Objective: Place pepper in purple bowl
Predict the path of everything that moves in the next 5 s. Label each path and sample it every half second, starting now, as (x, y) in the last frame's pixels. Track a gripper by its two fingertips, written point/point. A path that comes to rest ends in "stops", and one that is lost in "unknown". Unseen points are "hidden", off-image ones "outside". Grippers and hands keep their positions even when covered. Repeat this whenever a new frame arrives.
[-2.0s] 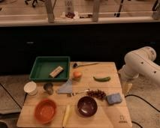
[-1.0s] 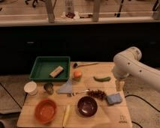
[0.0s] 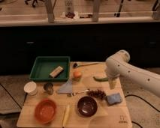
robot's right gripper: (110, 87)/(104, 71) (108, 86)/(102, 71) (107, 86)/(101, 71) (105, 85)/(99, 70) (103, 84)/(98, 70) (102, 83)/(97, 69) (102, 83)/(96, 70) (101, 84)/(96, 71) (101, 85)/(96, 73) (100, 83)/(98, 76) (100, 79)/(100, 78)

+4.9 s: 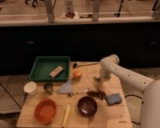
green pepper: (102, 79) (104, 78) (106, 77) (106, 77) (106, 78) (106, 78) (106, 78) (104, 87) (104, 90) stops
robot's right gripper: (100, 79)/(100, 78) (102, 78)/(102, 77) (103, 77)/(103, 76) (104, 77)/(104, 76) (105, 78)/(104, 76) (106, 81)/(103, 74) (107, 84)/(102, 71) (106, 83)/(102, 71) (107, 86)/(101, 71) (105, 85)/(100, 70) (104, 84)/(99, 69)

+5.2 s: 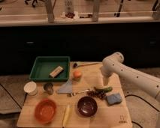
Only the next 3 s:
green pepper: (104, 90) (104, 90) (104, 90) (104, 90) (103, 89) (101, 85) (100, 85)
robot's right gripper: (103, 83)/(98, 69) (102, 82)/(97, 68) (103, 85)/(98, 72) (105, 88)/(98, 75) (106, 90)/(99, 78) (102, 86)/(101, 83) (102, 84)/(101, 83)

